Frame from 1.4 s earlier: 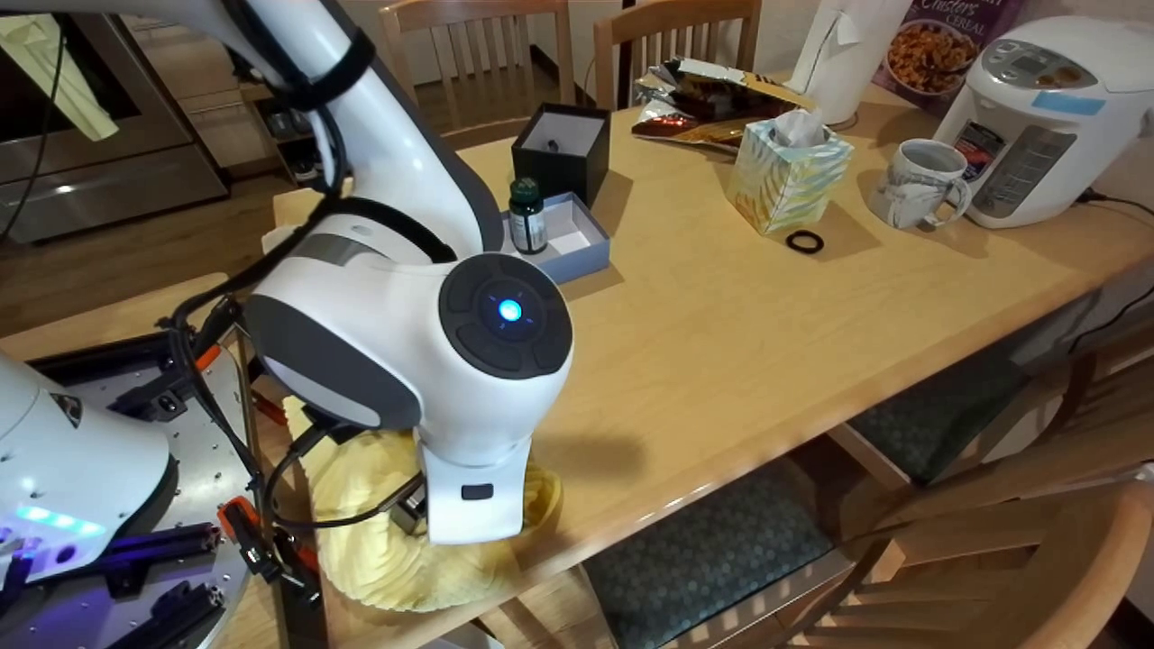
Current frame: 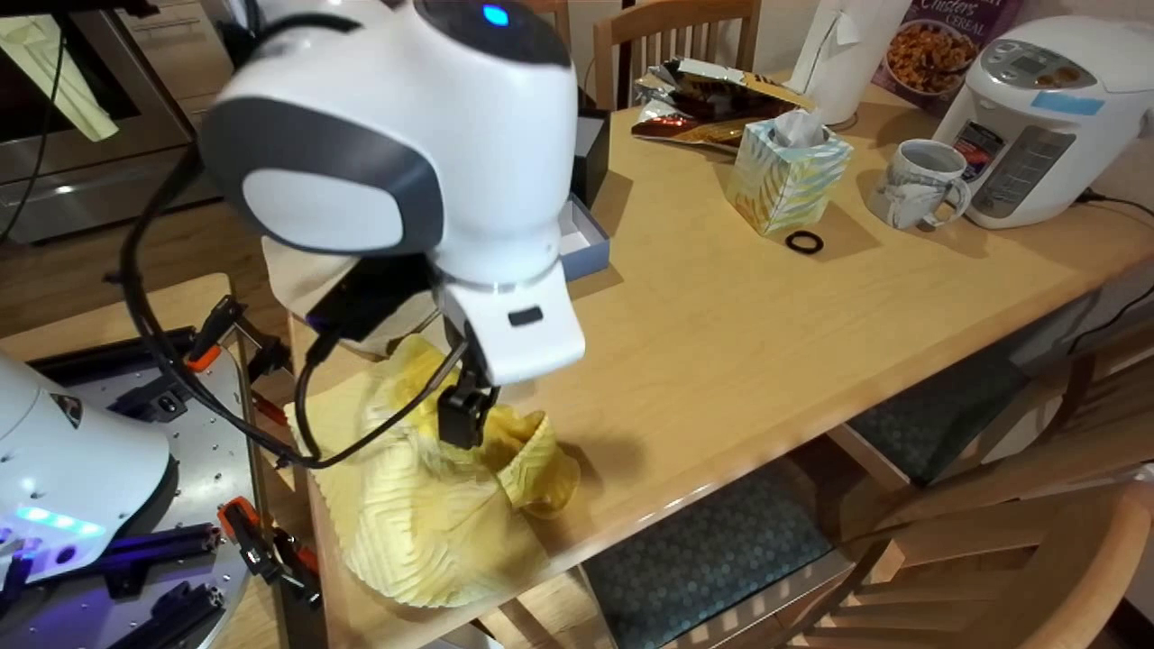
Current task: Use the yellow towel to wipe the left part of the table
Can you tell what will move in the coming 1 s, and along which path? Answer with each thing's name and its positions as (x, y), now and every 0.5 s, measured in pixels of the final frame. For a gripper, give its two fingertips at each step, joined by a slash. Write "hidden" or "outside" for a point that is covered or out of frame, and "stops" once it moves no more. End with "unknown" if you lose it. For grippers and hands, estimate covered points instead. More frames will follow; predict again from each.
gripper: (472, 440)/(509, 371) (503, 264)/(515, 193) (494, 250)/(501, 180)

